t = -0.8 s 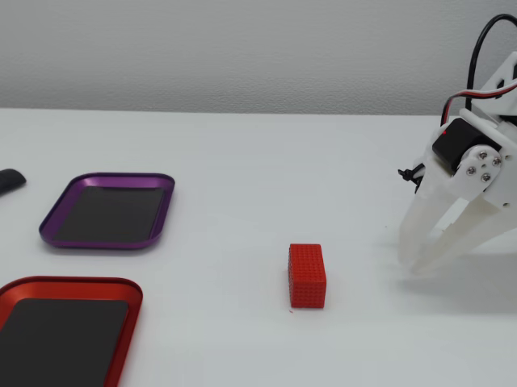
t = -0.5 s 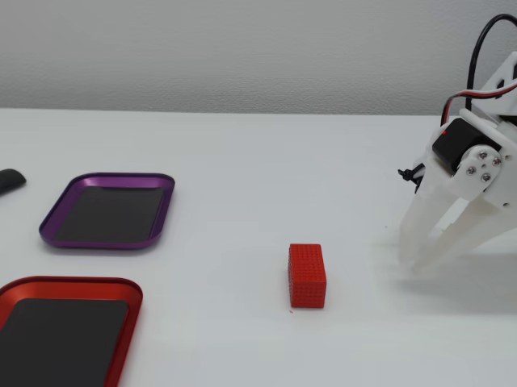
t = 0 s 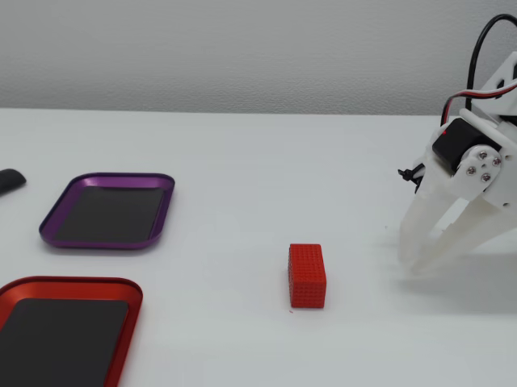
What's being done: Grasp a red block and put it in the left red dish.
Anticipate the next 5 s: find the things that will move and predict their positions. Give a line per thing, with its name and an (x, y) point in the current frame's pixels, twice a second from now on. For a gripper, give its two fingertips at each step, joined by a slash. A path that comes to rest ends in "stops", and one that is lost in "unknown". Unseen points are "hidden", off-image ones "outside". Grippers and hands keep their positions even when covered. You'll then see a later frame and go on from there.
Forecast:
red block: (307, 276) (307, 276) (307, 276) (307, 276) (307, 276) (302, 260) (284, 250) (216, 266) (151, 285) (97, 317) (42, 349)
white robot gripper: (405, 263)/(414, 271) (384, 213)/(393, 225) (295, 213)/(377, 227) (254, 233)/(363, 246) (244, 268)/(351, 276) (260, 258)/(333, 264) (258, 252)/(305, 259) (184, 262)/(239, 278) (117, 274)/(179, 299) (74, 296)/(145, 325) (31, 318)/(112, 352)

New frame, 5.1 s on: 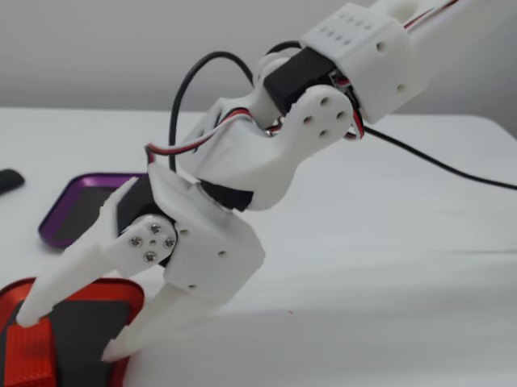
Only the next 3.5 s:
white robot gripper: (23, 322)/(105, 357) outside outside (357, 169)/(407, 231) (327, 183)/(378, 238) (341, 206)/(380, 246) (368, 231)/(392, 254) (390, 251)/(402, 260)

